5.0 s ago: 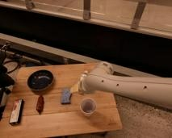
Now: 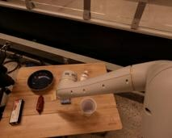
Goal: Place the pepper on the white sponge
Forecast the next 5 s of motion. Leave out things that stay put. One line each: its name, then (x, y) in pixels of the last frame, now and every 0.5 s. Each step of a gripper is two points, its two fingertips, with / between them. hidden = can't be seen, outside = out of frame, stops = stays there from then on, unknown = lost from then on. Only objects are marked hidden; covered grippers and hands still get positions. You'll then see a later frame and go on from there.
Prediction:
robot gripper: (52, 100)/(70, 95) (50, 101)/(68, 95) (47, 101)/(65, 96) (44, 102)/(63, 96) (41, 103)/(60, 97) (39, 103)/(58, 98) (36, 104)/(55, 98) (33, 105)/(53, 99) (30, 105)/(50, 100) (28, 106)/(48, 100) (25, 107)/(45, 101)

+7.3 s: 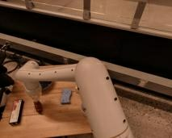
dark red pepper: (38, 106) (38, 106) (38, 106) (37, 106) (35, 108) (35, 109) stops
robot gripper: (35, 104)/(39, 102) (29, 104)/(42, 101) (22, 106)/(46, 100) (28, 107)/(41, 103) (31, 107)/(37, 105) (32, 107)/(36, 105) (32, 107)/(38, 105) (29, 107)/(43, 105) (19, 108)/(39, 101) (18, 108)/(39, 99) (21, 110)/(42, 100)

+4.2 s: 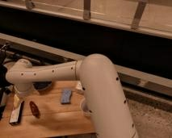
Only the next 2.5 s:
dark red pepper: (34, 110) (34, 110) (34, 110) (36, 108) (38, 107) (39, 106)
robot gripper: (15, 108)/(38, 99) (19, 109)/(41, 100) (23, 110)/(43, 101) (29, 109)/(46, 100) (34, 107)/(48, 100) (34, 106)/(44, 102)

